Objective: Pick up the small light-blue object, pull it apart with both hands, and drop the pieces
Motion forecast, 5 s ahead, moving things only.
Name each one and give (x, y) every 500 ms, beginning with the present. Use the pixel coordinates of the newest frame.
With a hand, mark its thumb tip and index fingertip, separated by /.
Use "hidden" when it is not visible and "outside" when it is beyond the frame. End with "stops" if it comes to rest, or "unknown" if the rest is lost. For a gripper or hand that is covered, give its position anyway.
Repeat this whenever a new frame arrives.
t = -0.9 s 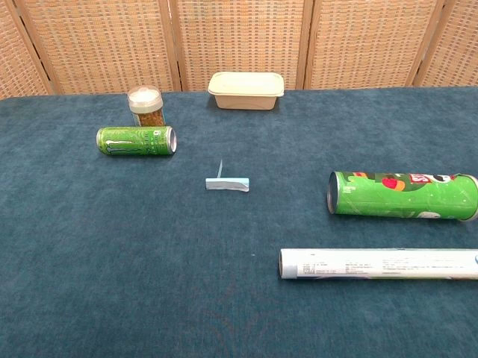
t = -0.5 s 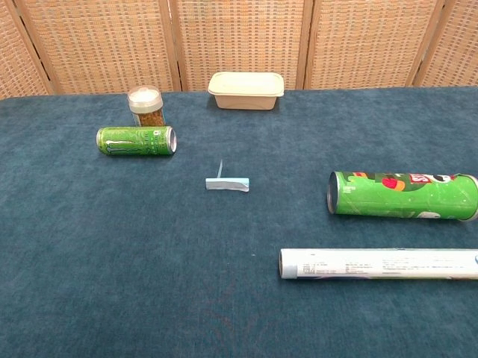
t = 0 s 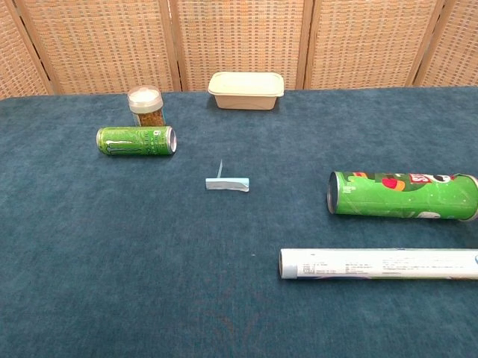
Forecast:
light-blue sticky note pad: (227, 184) (227, 184) (227, 184) (227, 184) (227, 184) (227, 183) (219, 172) (226, 141) (235, 127) (226, 135) (226, 133)
thin light-blue paper strip: (220, 171) (220, 171) (220, 171) (220, 171) (220, 171) (217, 170) (209, 160) (212, 131) (216, 116) (206, 125) (208, 124)
left robot hand: outside outside outside outside outside outside outside (0, 86)/(6, 33) (62, 112)/(86, 59) (137, 125)/(164, 83) (168, 142)/(205, 92)
right robot hand: outside (324, 122)/(308, 66) (270, 153)/(265, 119) (243, 183)/(242, 161) (236, 186)/(237, 174) (238, 187)/(239, 178) (231, 174)/(231, 166) (239, 141)/(237, 133) (248, 124)/(244, 116) (239, 131)/(235, 123) (239, 129)/(235, 122)

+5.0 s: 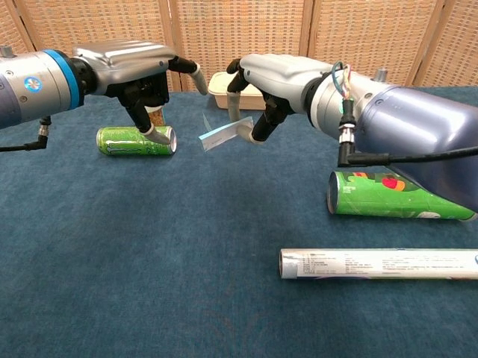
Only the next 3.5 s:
light-blue sticky note pad: (226, 133) (233, 131) (239, 129) (242, 129) (244, 127) (264, 128) (277, 137) (295, 163)
thin light-blue paper strip: (208, 124) (215, 122) (220, 120) (220, 121) (219, 124) (198, 127) (131, 129) (89, 179)
left robot hand: (168, 142)/(205, 92) (198, 135)/(222, 107) (213, 127)/(225, 113) (214, 125)/(219, 114) (214, 127)/(215, 120) (190, 125)/(191, 121) (122, 128)/(123, 123) (72, 138)/(91, 92)
right robot hand: (239, 129)/(235, 122) (246, 127)/(242, 119) (252, 125)/(248, 117) (255, 124)/(251, 117) (257, 122)/(253, 115) (276, 123)/(271, 116) (288, 133)/(284, 126) (295, 152)/(282, 107)

